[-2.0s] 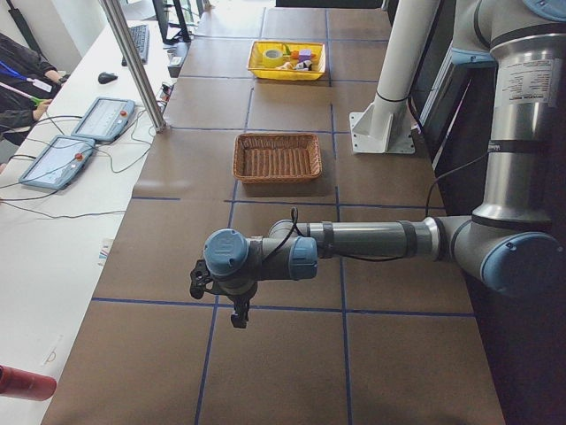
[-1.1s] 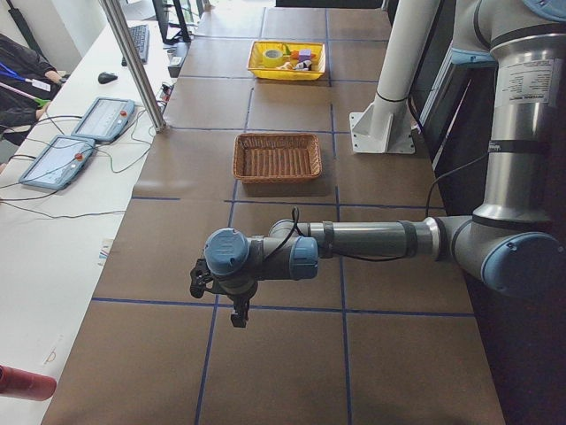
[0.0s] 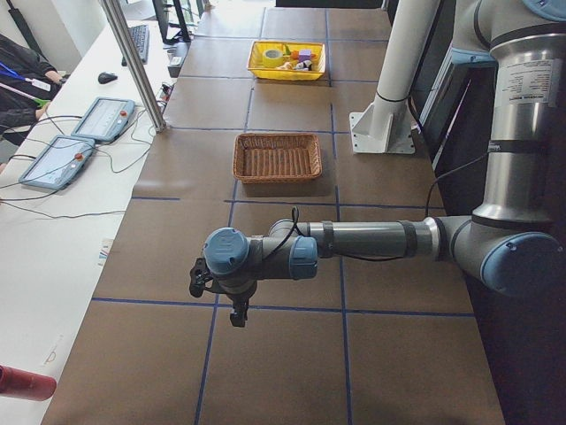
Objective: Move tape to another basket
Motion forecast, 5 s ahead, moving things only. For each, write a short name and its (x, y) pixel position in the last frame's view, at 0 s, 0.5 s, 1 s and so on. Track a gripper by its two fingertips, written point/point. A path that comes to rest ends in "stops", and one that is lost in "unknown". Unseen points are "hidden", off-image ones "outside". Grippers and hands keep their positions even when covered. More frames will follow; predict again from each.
yellow tape roll: (272, 58) (272, 58) (272, 58) (272, 58) (272, 58) (272, 58) (271, 58) (271, 58) (269, 53) (266, 47) (272, 50)
robot's left gripper: (245, 318)/(251, 285) (244, 317)/(250, 284) (245, 318)/(251, 285) (245, 317)/(251, 284) (245, 317)/(251, 284) (245, 317)/(250, 283) (244, 316)/(250, 283) (244, 315)/(250, 282) (243, 313)/(249, 280) (238, 300)/(246, 268) (246, 245)/(250, 217)
robot's right gripper: (282, 2)/outside (276, 6)/(275, 0) (274, 30)/(272, 23) (272, 48)/(272, 40) (272, 55)/(272, 47) (274, 56)/(275, 48) (275, 57)/(275, 49) (274, 55)/(274, 53) (271, 50)/(271, 49) stops

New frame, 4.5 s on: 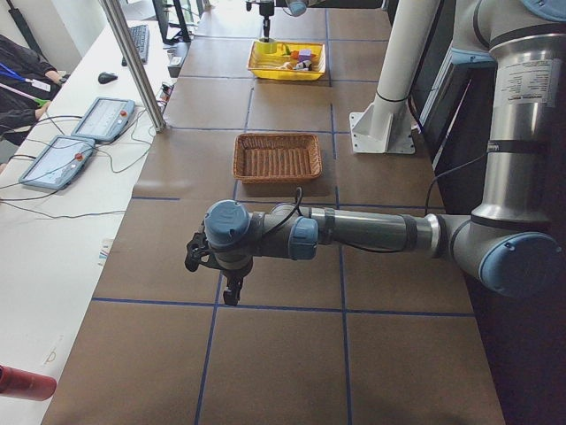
yellow tape roll: (266, 46) (272, 50) (279, 55) (287, 53) (297, 50) (309, 47) (322, 45) (324, 50) (326, 55) (328, 59) (328, 59)
robot's left gripper: (237, 298)/(245, 266) (249, 239)/(252, 211) (269, 188)/(266, 164) (279, 143)/(272, 119) (291, 113)/(283, 88) (306, 75)/(296, 51) (314, 61)/(304, 38) (317, 59)/(307, 36) (321, 60)/(310, 37) stops
robot's right gripper: (269, 45)/(269, 44) (269, 48)/(270, 48) (278, 56)/(279, 56) (286, 62)/(287, 63) (299, 60)/(300, 63) (310, 53)/(310, 56) (324, 57)/(324, 61) (330, 64)/(331, 68) (330, 68)/(331, 72) stops

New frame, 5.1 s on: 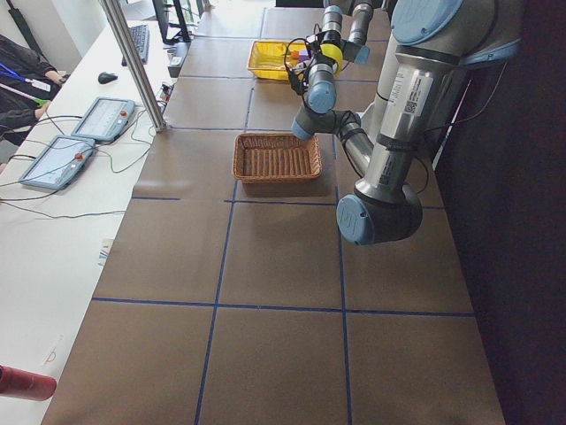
yellow tape roll: (328, 59) (328, 60) (327, 60) (320, 67) (309, 86) (298, 108) (289, 129) (284, 147) (281, 155) (277, 161) (277, 161)
robot's left gripper: (323, 58)/(314, 38) (321, 51)/(317, 44) (319, 48)/(319, 47) (314, 53)/(314, 52) (304, 70)/(304, 69) (295, 92)/(295, 92) (289, 120)/(289, 119) (286, 141)/(286, 141) (285, 150)/(285, 150) (283, 154)/(285, 149) (277, 155)/(281, 139)
robot's right gripper: (329, 70)/(330, 74) (328, 67)/(330, 75) (326, 59)/(331, 78) (322, 59)/(327, 78) (295, 58)/(298, 70) (271, 61)/(273, 63) (262, 60)/(261, 54) (262, 46)/(260, 37) (265, 31)/(262, 23) (267, 27)/(264, 20) (271, 25)/(268, 17)

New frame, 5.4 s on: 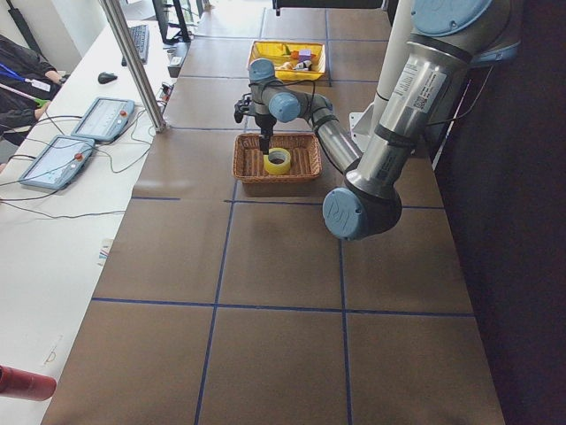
robot's left gripper: (268, 154)/(272, 137) (245, 184)/(253, 164) (230, 242)/(239, 217) (228, 281)/(238, 253) (240, 304)/(247, 273) (252, 319)/(256, 286) (255, 322)/(259, 289) stops
robot's right gripper: (280, 17)/(276, 11) (286, 6)/(284, 1) (286, 1)/outside (288, 2)/outside (286, 5)/outside stops

